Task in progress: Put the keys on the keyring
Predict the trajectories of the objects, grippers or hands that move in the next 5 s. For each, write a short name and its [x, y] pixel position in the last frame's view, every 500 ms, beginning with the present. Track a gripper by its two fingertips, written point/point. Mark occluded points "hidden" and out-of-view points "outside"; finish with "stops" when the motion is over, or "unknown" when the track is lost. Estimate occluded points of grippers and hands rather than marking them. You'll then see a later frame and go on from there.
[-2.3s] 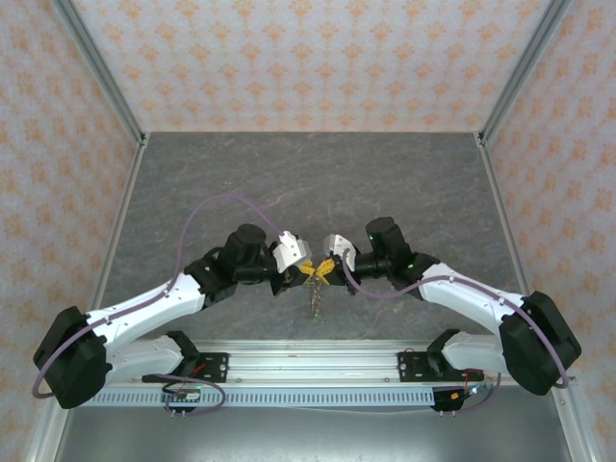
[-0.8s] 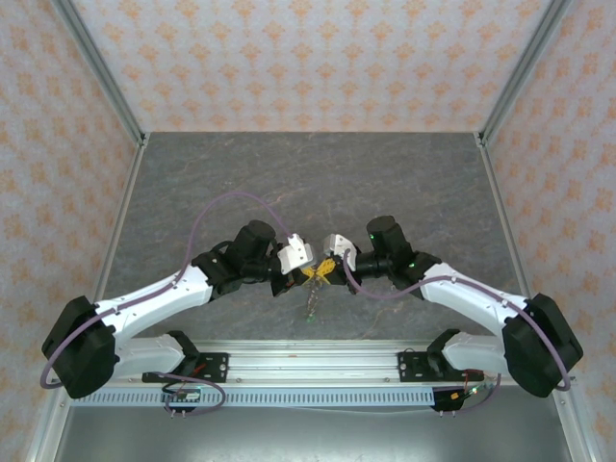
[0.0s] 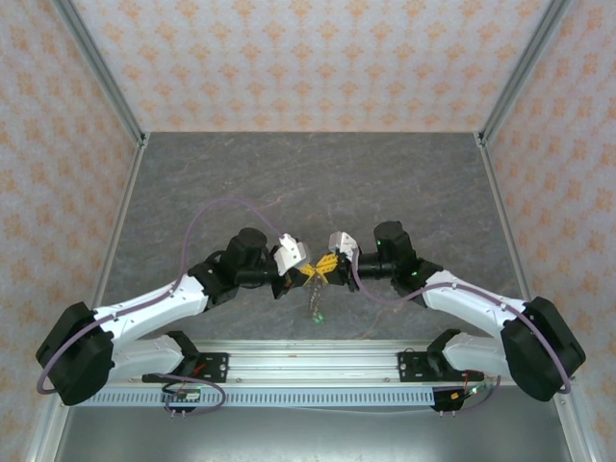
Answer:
robot's left gripper: [314, 272]/[314, 272] [312, 272]/[312, 272] [309, 267]/[311, 273] [310, 267]/[312, 273] [314, 270]/[314, 270] [311, 266]/[311, 266] [307, 260]/[309, 268] [310, 266]/[312, 272] [312, 269]/[312, 269] [314, 266]/[314, 266] [310, 259]/[313, 265]

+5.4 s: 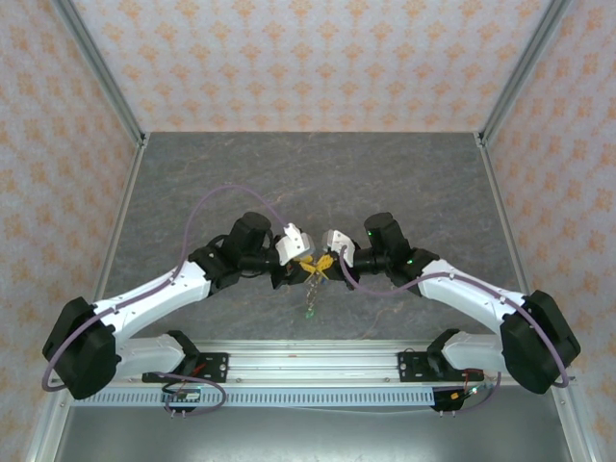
robot's left gripper: [312, 261]/[315, 270] [312, 267]/[313, 274] [313, 269]/[313, 269] [312, 267]/[312, 267] [310, 264]/[310, 264] [308, 265]/[308, 265] [296, 257]/[296, 257] [290, 254]/[290, 254] [308, 267]/[308, 267] [329, 275]/[329, 275] [333, 271]/[333, 271]
robot's right gripper: [318, 267]/[318, 267] [317, 267]/[317, 267] [317, 267]/[317, 267] [317, 268]/[318, 264] [314, 265]/[315, 263] [325, 255]/[329, 247] [329, 250]/[334, 242] [334, 250]/[339, 243] [338, 253]/[343, 247] [346, 251]/[351, 245] [362, 238]/[370, 234]

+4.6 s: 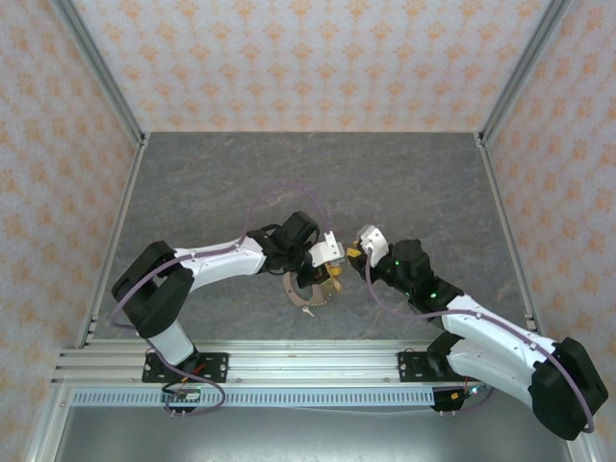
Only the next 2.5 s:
robot's left gripper: [330, 276]/[330, 276] [333, 268]/[335, 270] [302, 230]/[313, 242] [182, 220]/[221, 221] [186, 226]/[221, 226] [191, 217]/[224, 217]
robot's right gripper: [349, 249]/[355, 244] [366, 236]/[376, 230] [391, 221]/[414, 217] [404, 223]/[432, 223] [413, 216]/[446, 222] [415, 210]/[447, 217]

